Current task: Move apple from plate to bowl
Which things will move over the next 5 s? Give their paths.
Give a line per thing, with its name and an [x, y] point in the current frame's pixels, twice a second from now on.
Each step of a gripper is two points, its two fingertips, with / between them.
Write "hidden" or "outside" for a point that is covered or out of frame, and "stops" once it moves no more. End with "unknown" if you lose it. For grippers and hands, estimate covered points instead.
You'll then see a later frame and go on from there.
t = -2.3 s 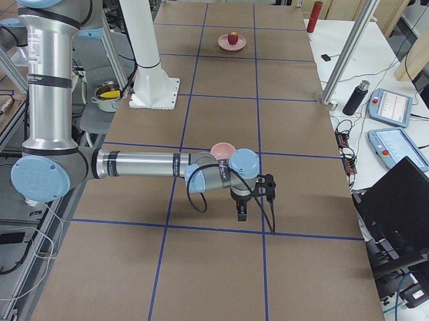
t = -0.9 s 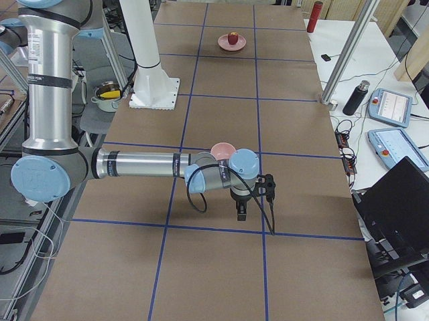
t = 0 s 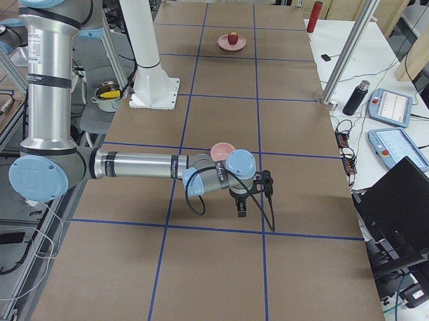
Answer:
pink bowl: [223, 152] [223, 152] hidden hidden hidden [224, 153] [233, 135] [241, 118] [247, 102] [252, 89] [252, 90]
robot's left gripper: outside outside outside outside outside outside [240, 3]/[238, 7] [239, 16]/[238, 21] [238, 18]/[237, 23] [238, 19]/[237, 24] [238, 23]/[236, 28]
robot's right gripper: [238, 188]/[241, 210] [233, 176]/[237, 196] [226, 162]/[229, 180] [223, 157]/[226, 175] [222, 160]/[225, 171] [223, 161]/[224, 162] [235, 137]/[235, 138] [247, 110]/[247, 110] [250, 96]/[250, 96] stops

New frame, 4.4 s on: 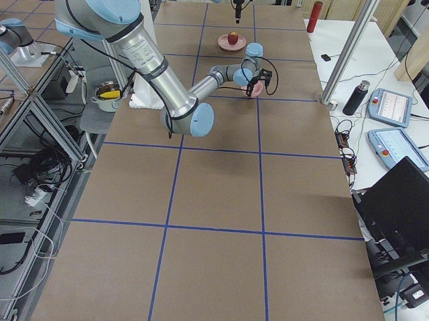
red apple: [233, 38] [233, 38] [233, 38] [233, 38] [233, 38] [233, 38] [233, 38] [239, 52] [248, 71] [255, 87] [254, 89]
robot's left gripper: [238, 19]/[237, 24] [238, 22]/[237, 27] [235, 28]/[234, 34] [234, 31]/[232, 37] [233, 33]/[231, 40] [234, 35]/[232, 42] [233, 37]/[231, 41] [238, 48]/[238, 52] [249, 73]/[251, 79] [255, 85]/[257, 92] [252, 88]/[254, 94]
robot's right gripper: [249, 95]/[249, 96] [249, 97]/[249, 98] [250, 95]/[250, 97] [253, 89]/[250, 100] [253, 93]/[249, 106] [253, 96]/[249, 108] [254, 99]/[250, 112] [252, 125]/[250, 141] [246, 156]/[248, 174] [243, 162]/[245, 180] [243, 162]/[245, 181]

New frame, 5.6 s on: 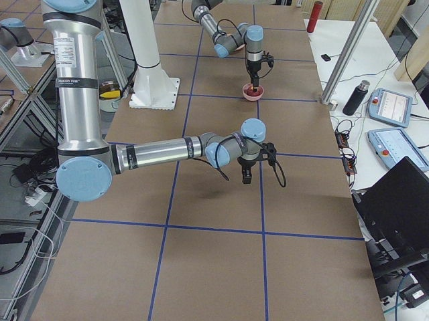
robot's left gripper: [252, 84]/[254, 92] [247, 70]/[248, 76] [245, 37]/[242, 44] [246, 13]/[242, 18] [245, 6]/[242, 11] outside/[244, 3] outside/[240, 3] outside/[243, 1] outside outside outside
robot's right gripper: [243, 162]/[245, 181] [243, 162]/[245, 181] [244, 172]/[247, 191] [245, 184]/[248, 205] [245, 182]/[248, 204] [248, 178]/[251, 200] [254, 175]/[259, 196] [254, 175]/[259, 196] [252, 177]/[256, 198] [247, 182]/[252, 203] [247, 183]/[251, 204]

